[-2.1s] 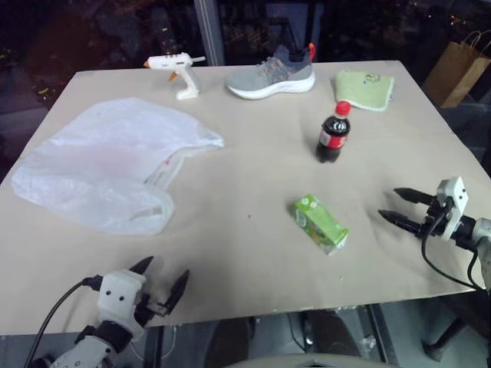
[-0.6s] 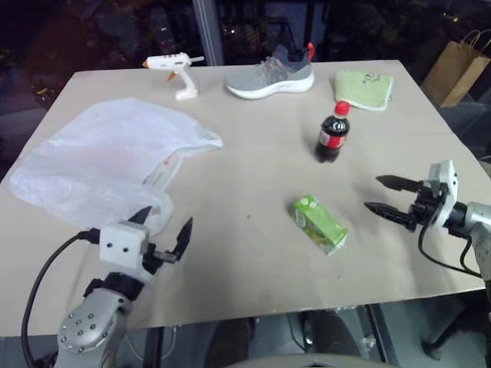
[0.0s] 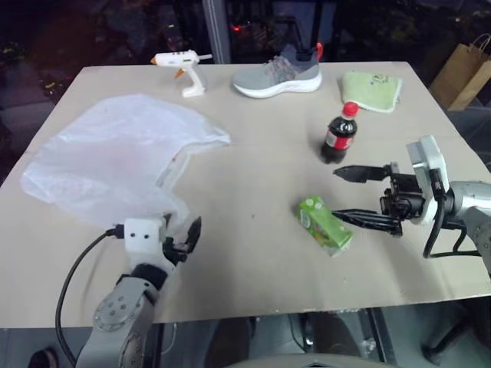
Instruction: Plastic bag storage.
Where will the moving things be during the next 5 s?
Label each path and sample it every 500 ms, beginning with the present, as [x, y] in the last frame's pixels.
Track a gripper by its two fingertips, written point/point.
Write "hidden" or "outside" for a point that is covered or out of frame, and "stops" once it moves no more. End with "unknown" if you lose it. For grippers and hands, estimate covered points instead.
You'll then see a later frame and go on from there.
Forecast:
white plastic bag: [119, 159] [120, 159] [121, 157] [145, 158] [184, 159] [197, 170] [191, 170] [185, 172] [180, 168] [174, 164] [176, 161]
green juice carton: [325, 225] [325, 225] [325, 225] [326, 225] [328, 223] [341, 209] [275, 192] [248, 196] [239, 189] [230, 157] [228, 144]
cola bottle with red cap: [341, 135] [341, 135] [341, 135] [341, 135] [341, 135] [341, 135] [335, 133] [333, 133] stops
left gripper: [170, 213]/[200, 216] [182, 215]/[186, 214] [183, 209]/[188, 209] [220, 194]/[225, 195] [279, 172]/[285, 174] [269, 228]/[274, 232] [221, 208]/[227, 210] [213, 213]/[218, 213] [221, 209]/[226, 209] [224, 208]/[229, 208] [206, 201]/[211, 201]
right gripper: [331, 212]/[333, 172] [334, 219]/[345, 191] [325, 240]/[339, 211] [322, 239]/[337, 215] [322, 225]/[335, 211] [336, 209]/[347, 199] [269, 190]/[277, 187] [242, 193]/[250, 189] [230, 176]/[236, 172] [218, 119]/[223, 116] [236, 99]/[245, 90]

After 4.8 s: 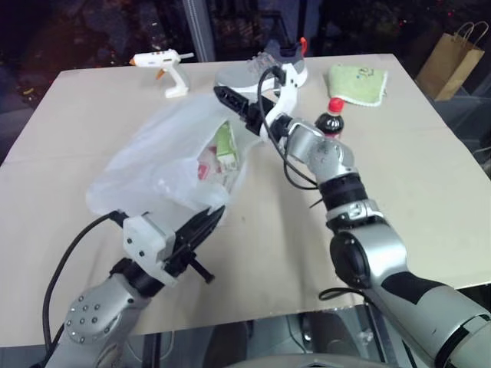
green juice carton: [226, 144] [230, 145] [231, 146] [231, 146] [229, 148] [225, 150] [226, 150] hidden [217, 149] stops
cola bottle with red cap: [328, 132] [331, 132] [332, 132] [332, 131] [282, 143] [252, 155] [233, 160] [214, 168] stops
left gripper: [220, 205]/[226, 205] [184, 193]/[189, 193] [171, 195]/[176, 195] [172, 203]/[176, 203] [173, 209]/[177, 208] [184, 210]/[188, 209] [190, 209]/[195, 209] [197, 202]/[201, 202] [198, 205]/[203, 204] [200, 201]/[205, 200] [198, 191]/[203, 191]
right gripper: [213, 89]/[217, 87] [270, 113]/[287, 95] [313, 127]/[334, 105] [323, 133]/[342, 114] [272, 138]/[282, 131] [245, 143]/[252, 141] [225, 144]/[233, 141] [197, 156]/[203, 151] [227, 151]/[244, 134] [249, 158]/[264, 134] [262, 145]/[271, 130]

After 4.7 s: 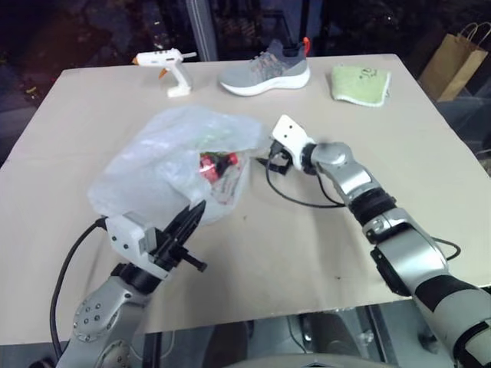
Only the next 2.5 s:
white plastic bag: [175, 166] [186, 160] [201, 150] [226, 126] [251, 102] [262, 90]
green juice carton: [217, 149] [222, 147] [231, 145] [256, 148] [281, 150] [298, 151]
left gripper: [201, 201]/[206, 200] [196, 185]/[201, 185] [185, 170]/[192, 172] [146, 163]/[164, 167] [107, 156]/[136, 162] [109, 195]/[142, 202]
right gripper: [255, 159]/[266, 138] [267, 136]/[274, 125] [283, 119]/[288, 116] [318, 122]/[323, 119] [353, 126]/[358, 123] [371, 156]/[376, 147]

